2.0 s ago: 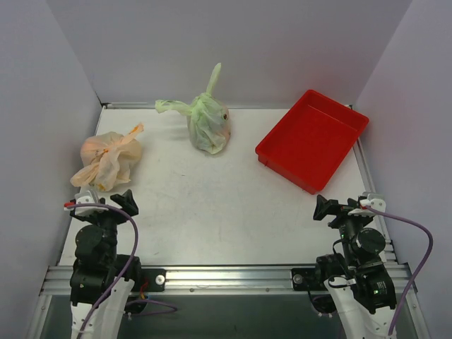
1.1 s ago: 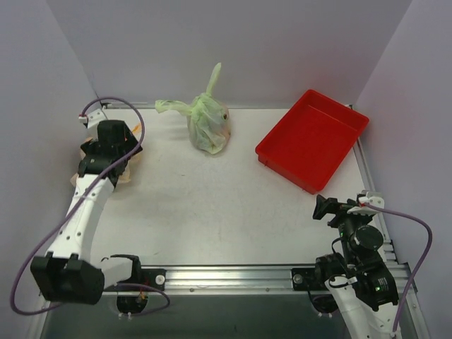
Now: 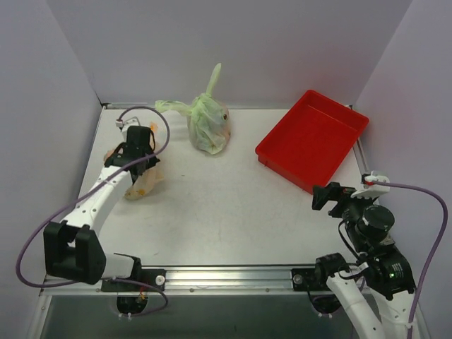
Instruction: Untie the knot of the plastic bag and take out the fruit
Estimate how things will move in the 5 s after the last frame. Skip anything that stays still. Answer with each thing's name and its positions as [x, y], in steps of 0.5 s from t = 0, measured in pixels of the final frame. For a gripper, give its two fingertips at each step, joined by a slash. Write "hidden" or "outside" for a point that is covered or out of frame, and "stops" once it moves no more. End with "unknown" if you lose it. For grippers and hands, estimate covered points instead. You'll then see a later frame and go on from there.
orange plastic bag with banana print: [136, 169] [195, 196] [211, 206] [204, 207] [207, 210] [208, 212] [214, 205] [219, 201] [215, 208] stops
robot's left gripper: [150, 160]/[150, 160] [213, 197]/[213, 197] [206, 201]/[224, 200] [182, 197]/[202, 194] [193, 201]/[213, 198] [201, 200]/[220, 194] [205, 187]/[205, 187] [175, 177]/[175, 177] [179, 185]/[179, 185] [181, 186]/[181, 186] [177, 189]/[177, 189]
robot's right gripper: [313, 185]/[343, 187] [267, 185]/[293, 180] [240, 199]/[263, 191] [220, 199]/[242, 190] [232, 208]/[233, 207] [229, 208]/[230, 208] [230, 205]/[232, 205] [260, 192]/[262, 192] [239, 198]/[252, 186] [220, 213]/[228, 196] [228, 204]/[229, 202]

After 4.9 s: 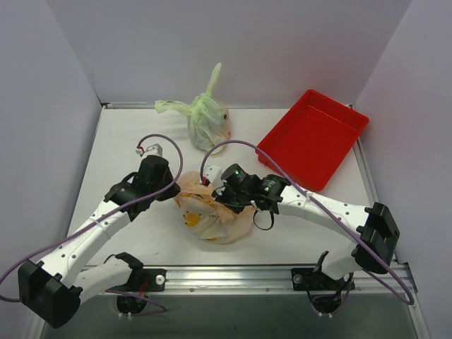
orange plastic bag with banana print: [214, 208] [214, 205] [215, 196] [214, 194] [214, 195] [214, 195] [208, 184] [204, 183] [204, 186] [203, 189] [204, 195]
green apple: hidden [210, 230] [214, 224] [220, 223] [222, 224] [222, 225] [218, 218] [214, 215] [213, 216] [213, 218] [214, 225]
robot's left gripper: [179, 188]/[179, 188] [164, 195]/[164, 195] [158, 199]/[158, 199] [149, 181]/[171, 177] [181, 174]/[203, 180] [185, 179]/[200, 182] [154, 153]/[154, 153] [153, 162]/[153, 162] [162, 178]/[162, 178] [158, 181]/[158, 181] [157, 190]/[157, 190]
robot's right gripper: [226, 205]/[228, 202] [253, 181]/[254, 180] [257, 169]/[258, 169] [244, 167]/[245, 166] [241, 173]/[242, 172] [245, 175]/[246, 174] [262, 165]/[263, 165] [247, 165]/[265, 159] [213, 168]/[243, 167] [207, 166]/[232, 171] [241, 182]/[243, 182]

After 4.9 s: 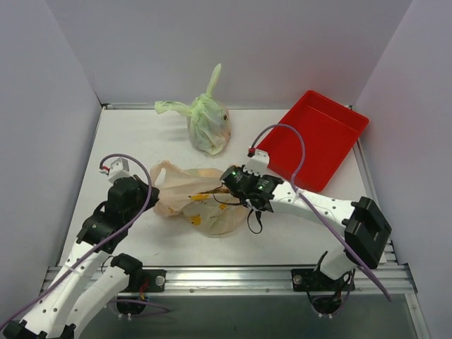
orange plastic bag with banana print: [203, 198] [206, 177] [207, 181] [209, 184] [211, 185] [214, 185] [212, 187] [213, 189] [211, 191] stops
green apple: [214, 225] hidden hidden [230, 182] [230, 183] [230, 185] [229, 188] [230, 185] hidden hidden hidden
bunch of brown longans: hidden hidden hidden [216, 174] [215, 175] [211, 181] [208, 184] [209, 183] [209, 185] [216, 181] [218, 181]
robot's left gripper: [156, 189]/[156, 189] [158, 187]/[158, 187] [139, 178]/[162, 171] [179, 171]/[204, 173] [183, 177]/[206, 179] [171, 178]/[171, 178] [173, 180]/[173, 180] [175, 184]/[175, 184] [176, 186]/[176, 186] [169, 183]/[169, 183] [145, 165]/[168, 159]
robot's right gripper: [240, 185]/[241, 186] [224, 138]/[225, 138] [231, 167]/[232, 167] [233, 169]/[235, 169] [236, 173]/[237, 172] [267, 174]/[269, 174] [262, 181]/[272, 183] [244, 170]/[263, 154] [222, 186]/[234, 164] [233, 166]/[234, 165] [228, 172]/[229, 172]

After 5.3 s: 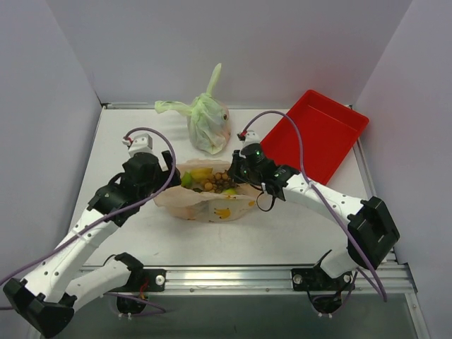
green apple: [229, 196] [229, 197] [227, 197] hidden hidden [220, 201] [220, 202] [221, 203] [221, 204] [239, 184] [272, 147]
light green pear: [186, 180] [188, 181] hidden [181, 189] [182, 185] stops
robot's left gripper: [154, 178]/[178, 172] [161, 202]/[184, 194] [167, 199]/[167, 199] [165, 194]/[165, 194] [166, 190]/[166, 190] [165, 195]/[165, 195] [167, 202]/[167, 202] [169, 206]/[169, 206] [169, 205]/[169, 205] [167, 204]/[167, 204] [165, 204]/[165, 204]
robot's right gripper: [228, 173]/[230, 173] [227, 176]/[228, 176] [249, 170]/[250, 171] [244, 167]/[253, 169] [224, 161]/[241, 154] [238, 217]/[240, 214] [241, 226]/[245, 222] [217, 206]/[233, 196] [210, 211]/[232, 204] [209, 205]/[225, 198] [241, 158]/[259, 154]

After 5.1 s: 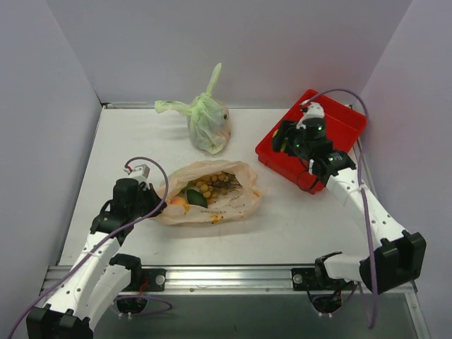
green apple: [280, 137] [305, 148] [306, 151] [307, 153] [307, 153] [307, 153] [307, 153] [307, 153] hidden [308, 154] hidden
bunch of brown longans: [214, 186] [214, 186] [214, 186] [214, 186] [214, 186] [210, 186] [202, 186] [203, 177] [251, 148] [297, 128] hidden
robot's right gripper: [273, 142]/[291, 144] [296, 148]/[316, 158] [269, 139]/[294, 140] [219, 192]/[231, 170] [225, 199]/[228, 180] [228, 194]/[229, 188] [222, 187]/[222, 185] [219, 186]/[219, 184] [268, 132]/[271, 131] [291, 132]/[304, 138] [275, 127]/[298, 133]

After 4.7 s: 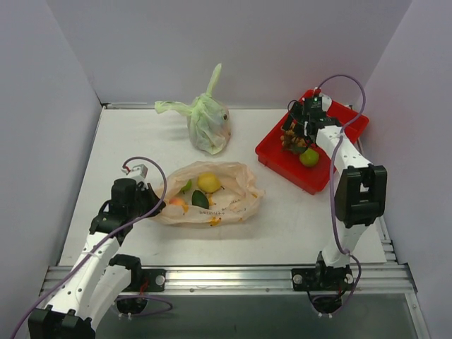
orange plastic bag with banana print: [210, 194] [210, 194] [210, 192] [224, 193] [219, 196] [220, 195] [216, 193] stops
dark green avocado: [199, 200] [199, 200] [200, 196] [224, 196] [227, 199] [224, 199] [216, 196] [211, 188] [245, 151] [295, 153] hidden
yellow pear: [208, 183] [208, 183] [207, 184] [232, 179] hidden hidden hidden hidden [224, 184] stops
light green pear: [184, 186] [184, 186] [184, 182] [211, 179] [218, 185] hidden [209, 181] stops
orange peach: [177, 205] [177, 205] hidden [202, 191] [205, 193] [202, 193] [197, 189] [193, 189] stops
robot's left gripper: [164, 203]/[164, 203] [164, 203]/[164, 203] [166, 184]/[166, 184] [186, 188]/[186, 188] [177, 208]/[177, 208] [175, 203]/[175, 203] [169, 199]/[169, 199] [166, 197]/[166, 197] stops
robot's right gripper: [287, 128]/[308, 138] [238, 140]/[262, 137] [221, 199]/[241, 193] [230, 193]/[251, 191] [218, 196]/[239, 186] [217, 208]/[237, 197] [219, 203]/[227, 198] [217, 199]/[227, 191] [249, 159]/[262, 154] [291, 157]/[303, 158] [256, 160]/[280, 154]

